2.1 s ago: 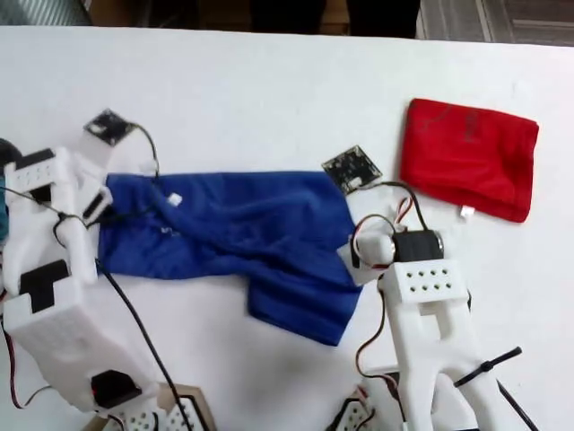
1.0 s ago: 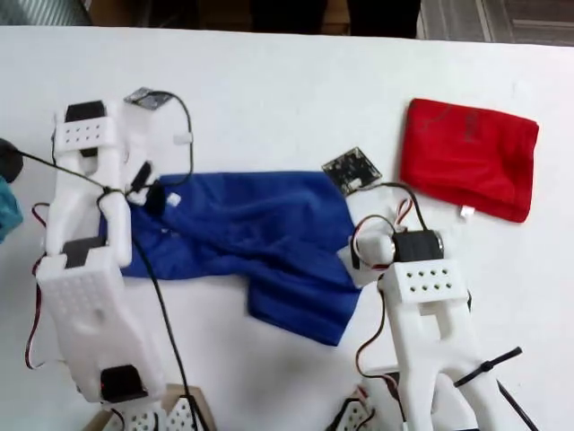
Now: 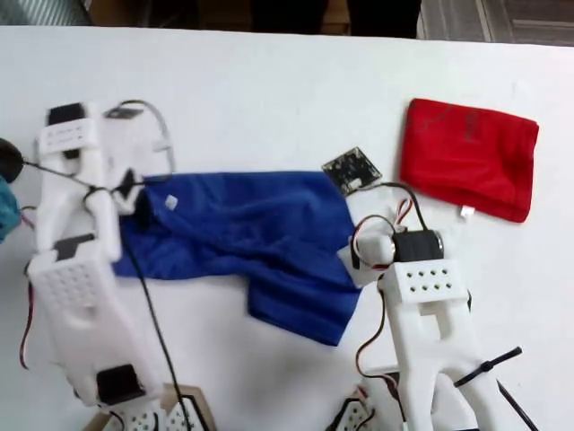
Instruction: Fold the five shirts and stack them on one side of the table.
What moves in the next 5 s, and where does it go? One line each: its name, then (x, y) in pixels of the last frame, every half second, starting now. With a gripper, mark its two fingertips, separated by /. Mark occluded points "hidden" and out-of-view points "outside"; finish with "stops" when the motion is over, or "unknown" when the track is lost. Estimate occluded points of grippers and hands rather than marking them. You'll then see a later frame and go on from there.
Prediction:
left gripper: (148, 224)/(139, 228) (128, 180)/(120, 183) (147, 190)/(139, 193) (153, 203)/(145, 206) (136, 242)/(127, 246) (146, 214)/(138, 218) (155, 234)/(146, 238) (140, 258)/(131, 262) (122, 255)/(113, 259) (132, 214)/(124, 218) (138, 184)/(130, 188)
right gripper: (354, 262)/(362, 255) (355, 263)/(363, 256) (351, 272)/(359, 266) (350, 276)/(358, 269) (348, 276)/(356, 269) (348, 276)/(356, 269) (348, 276)/(356, 269) (348, 276)/(356, 269) (348, 276)/(356, 269) (348, 276)/(356, 269) (346, 250)/(354, 244)

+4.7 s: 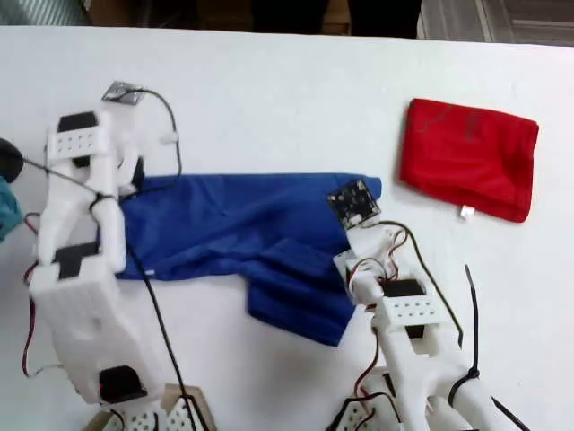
blue shirt: (245, 243) (239, 238) (234, 235) (233, 234) (232, 233) (230, 232) (227, 233) stops
left gripper: (142, 189)/(134, 194) (135, 180)/(127, 184) (119, 170)/(111, 173) (105, 186)/(97, 190) (107, 215)/(99, 219) (101, 211)/(93, 215) (85, 227)/(77, 231) (87, 226)/(79, 231) (99, 220)/(91, 224) (104, 232)/(96, 236) (107, 245)/(98, 248)
right gripper: (348, 276)/(356, 269) (344, 233)/(353, 227) (336, 200)/(345, 195) (334, 191)/(343, 185) (346, 191)/(355, 186) (343, 202)/(351, 196) (332, 244)/(340, 237) (319, 254)/(328, 248) (299, 247)/(307, 241) (291, 245)/(299, 238) (283, 253)/(291, 247)

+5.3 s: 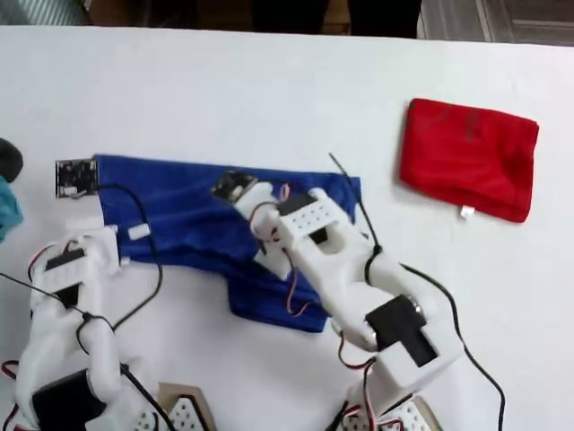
left gripper: (108, 246)/(99, 249) (108, 246)/(99, 249) (108, 246)/(99, 249) (108, 246)/(99, 249) (108, 246)/(99, 249) (106, 242)/(97, 244) (100, 225)/(91, 227) (107, 227)/(98, 230) stops
right gripper: (273, 267)/(280, 260) (268, 258)/(275, 251) (263, 274)/(270, 267) (274, 277)/(281, 270) (311, 229)/(319, 222) (313, 205)/(321, 198) (311, 209)/(319, 202) (289, 275)/(296, 268) (278, 288)/(285, 280) stops

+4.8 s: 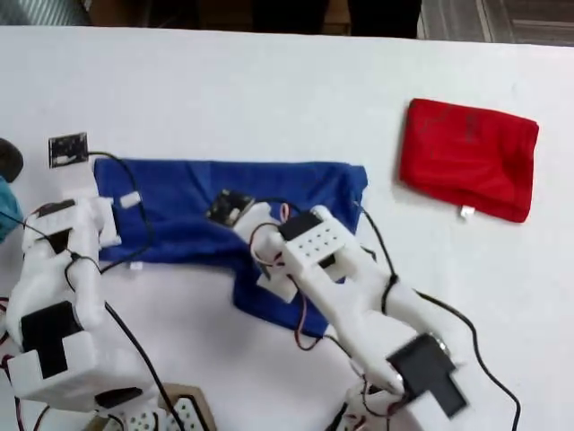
left gripper: (109, 229)/(100, 232) (109, 229)/(100, 232) (109, 229)/(100, 232) (106, 217)/(97, 220) (103, 205)/(94, 208) (100, 193)/(91, 197) (96, 183)/(87, 187) (91, 180)/(82, 184) (96, 196)/(87, 199) (103, 211)/(94, 215) (106, 219)/(98, 222)
right gripper: (275, 288)/(283, 281) (270, 312)/(276, 304) (271, 309)/(277, 301) (264, 310)/(277, 301) (258, 310)/(277, 301) (252, 316)/(276, 308) (247, 329)/(274, 325) (247, 335)/(272, 331) (249, 328)/(260, 321) (261, 320)/(267, 313) (275, 275)/(282, 268)

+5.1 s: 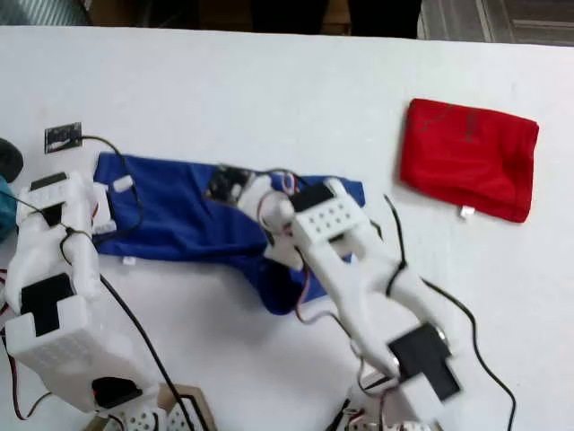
blue shirt: (227, 227) (223, 214) (225, 215) (226, 217) (227, 219) (226, 215) (224, 211) stops
right gripper: (278, 260)/(285, 254) (280, 206)/(287, 199) (294, 215)/(302, 208) (309, 224)/(317, 217) (324, 233)/(332, 226) (322, 206)/(330, 200) (320, 180)/(329, 174) (273, 231)/(282, 224) (248, 236)/(257, 229) (273, 230)/(281, 223) (317, 214)/(325, 208)

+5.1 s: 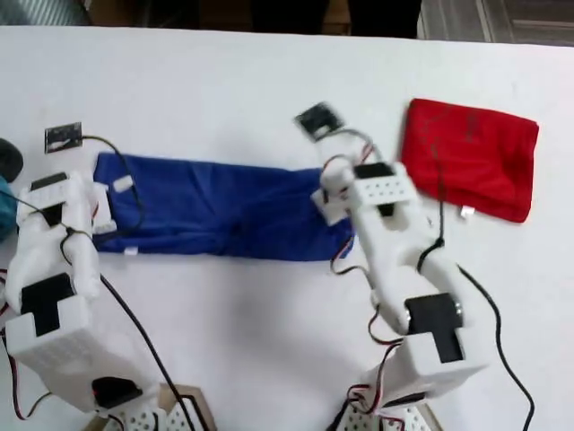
left gripper: (107, 219)/(98, 223) (107, 219)/(98, 223) (107, 219)/(98, 223) (107, 219)/(98, 223) (107, 219)/(98, 223) (107, 219)/(98, 223) (106, 214)/(97, 218) (105, 203)/(96, 207) (103, 174)/(93, 178) (121, 180)/(111, 184) (115, 190)/(105, 194)
right gripper: (326, 211)/(334, 205) (328, 232)/(336, 225) (340, 240)/(348, 233) (352, 230)/(360, 223) (327, 220)/(335, 213) (281, 214)/(289, 208) (273, 219)/(281, 213) (322, 240)/(330, 234) (382, 276)/(391, 271) (412, 297)/(421, 293) (412, 305)/(421, 302)

